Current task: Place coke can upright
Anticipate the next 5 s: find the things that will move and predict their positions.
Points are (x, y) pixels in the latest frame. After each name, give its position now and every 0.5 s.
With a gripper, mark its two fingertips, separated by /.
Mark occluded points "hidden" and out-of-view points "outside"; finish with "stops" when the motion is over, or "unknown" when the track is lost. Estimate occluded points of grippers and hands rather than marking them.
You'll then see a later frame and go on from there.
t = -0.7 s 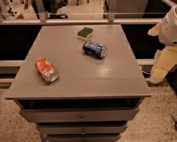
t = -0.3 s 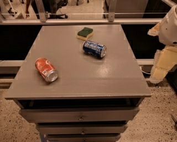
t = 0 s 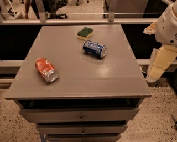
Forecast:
robot gripper: (150, 80)/(144, 32) (114, 76)/(117, 32) (93, 74)/(98, 33) (79, 73)/(83, 35) (64, 70)/(74, 37) (52, 68)/(67, 40) (43, 67)/(63, 42) (35, 68)/(63, 47) (31, 72)/(63, 51) (31, 75)/(61, 53) (37, 73)/(58, 55)

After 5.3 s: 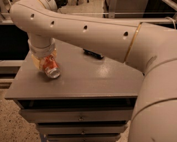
red coke can: (50, 66) (54, 59) (52, 51) (46, 42) (44, 40) (42, 41) (41, 45) (42, 49) (43, 53) (45, 58) (45, 63)
robot gripper: (41, 70)/(55, 57) (45, 60)/(57, 50) (42, 50)/(52, 41) (35, 40)/(45, 32) (32, 37)/(41, 29) (31, 39)/(40, 30) (30, 44)/(38, 32) (32, 49)/(39, 35) (33, 53)/(41, 39) (36, 59)/(42, 44) (37, 68)/(44, 48)

